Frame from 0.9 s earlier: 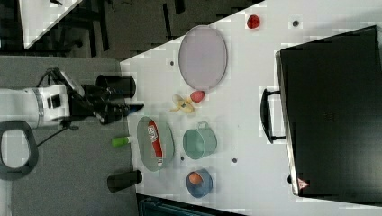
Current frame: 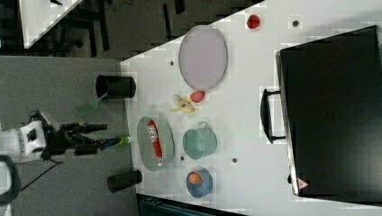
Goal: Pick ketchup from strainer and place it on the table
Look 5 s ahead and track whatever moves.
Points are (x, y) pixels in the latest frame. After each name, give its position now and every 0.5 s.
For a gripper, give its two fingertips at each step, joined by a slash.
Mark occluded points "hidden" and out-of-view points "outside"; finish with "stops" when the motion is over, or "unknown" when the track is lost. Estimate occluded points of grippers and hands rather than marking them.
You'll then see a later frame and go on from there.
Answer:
red ketchup bottle: (155, 141) (155, 141) (155, 141) (155, 141) (154, 140) (153, 138) (148, 140) (151, 125) (156, 105) (184, 103) (223, 115)
robot gripper: (121, 141)/(107, 126) (124, 142)/(112, 140) (134, 143)/(132, 142) (143, 145)/(151, 145) (149, 144)/(159, 144) (151, 142)/(160, 142) (147, 143)/(156, 145) (149, 130)/(159, 132) (153, 111)/(164, 115) (180, 111)/(191, 116) (218, 124)/(228, 130)

